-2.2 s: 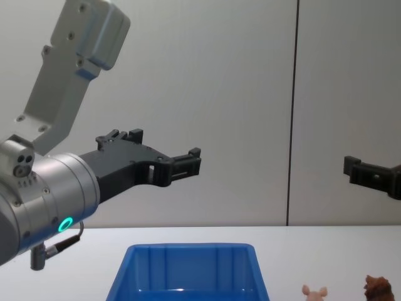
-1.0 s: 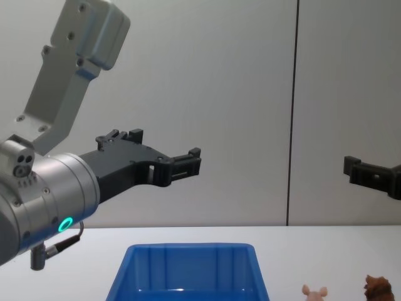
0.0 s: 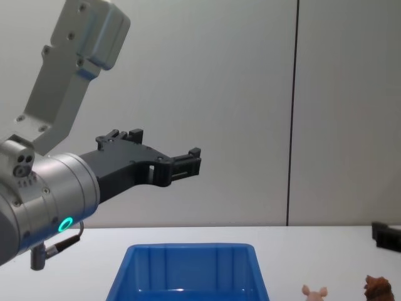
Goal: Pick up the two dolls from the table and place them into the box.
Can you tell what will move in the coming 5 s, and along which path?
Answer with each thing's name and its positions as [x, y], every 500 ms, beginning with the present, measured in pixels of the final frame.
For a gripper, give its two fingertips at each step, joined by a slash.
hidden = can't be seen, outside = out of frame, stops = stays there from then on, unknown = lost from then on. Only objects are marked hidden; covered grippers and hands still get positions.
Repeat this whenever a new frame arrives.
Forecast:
brown toy lion: [380, 292] [380, 292] [380, 292] [380, 292] [378, 289] [372, 277] [350, 233] [298, 212] [234, 224] [179, 300] [176, 299]
right gripper: [377, 230]/[400, 219] [391, 282]/[400, 268] outside outside outside outside [345, 260]/[368, 254] [295, 240]/[318, 234] [232, 253]/[256, 245] [194, 265]/[229, 246] [212, 250]/[260, 229]

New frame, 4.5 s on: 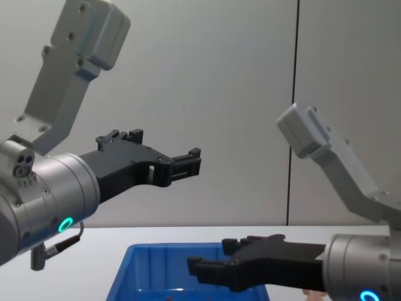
pink toy pig: [315, 295] [315, 295] [315, 295] [315, 295] [315, 295] [315, 295] [308, 295] [309, 292] [308, 266] [279, 228] [249, 218]
right gripper: [194, 265]/[229, 246] [212, 250]/[260, 229] [255, 258]/[311, 238] [305, 273]/[367, 255] [306, 293]/[366, 283] outside outside outside [296, 281]/[323, 276] [269, 247]/[295, 238] [241, 235]/[272, 226]

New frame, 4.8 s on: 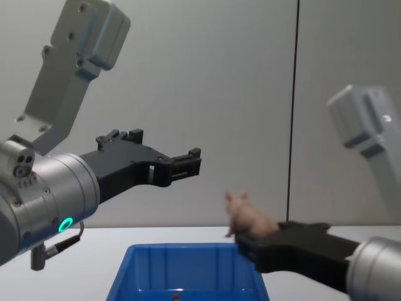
left gripper: [137, 137]/[195, 157] [137, 137]/[195, 157] [137, 137]/[195, 157] [137, 137]/[195, 157] [137, 137]/[195, 157] [137, 137]/[195, 157] [137, 137]/[195, 157] [137, 137]/[195, 157] [129, 143]/[187, 163] [98, 165]/[157, 184] [52, 198]/[112, 215]
right gripper: [240, 238]/[266, 230] [242, 230]/[280, 219] [245, 222]/[293, 209] [247, 214]/[306, 199] [305, 212]/[368, 200] [326, 213]/[391, 202] [333, 213]/[398, 203] stops

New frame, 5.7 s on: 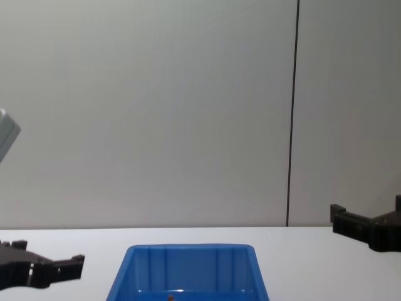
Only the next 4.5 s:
brown toy lion: [171, 299] [171, 299] [171, 299] [171, 299] [171, 299] [171, 299] [171, 299] [171, 299] [172, 299] [180, 299]
round blue toy: hidden hidden hidden hidden hidden [46, 296] [73, 267] [107, 232] [142, 278] hidden
left gripper: [21, 248]/[79, 263] [19, 278]/[75, 291] [18, 296]/[73, 300] outside outside [46, 291]/[62, 294] [72, 256]/[87, 259] [104, 212]/[119, 216] [134, 210]/[156, 216] [140, 216]/[180, 230]

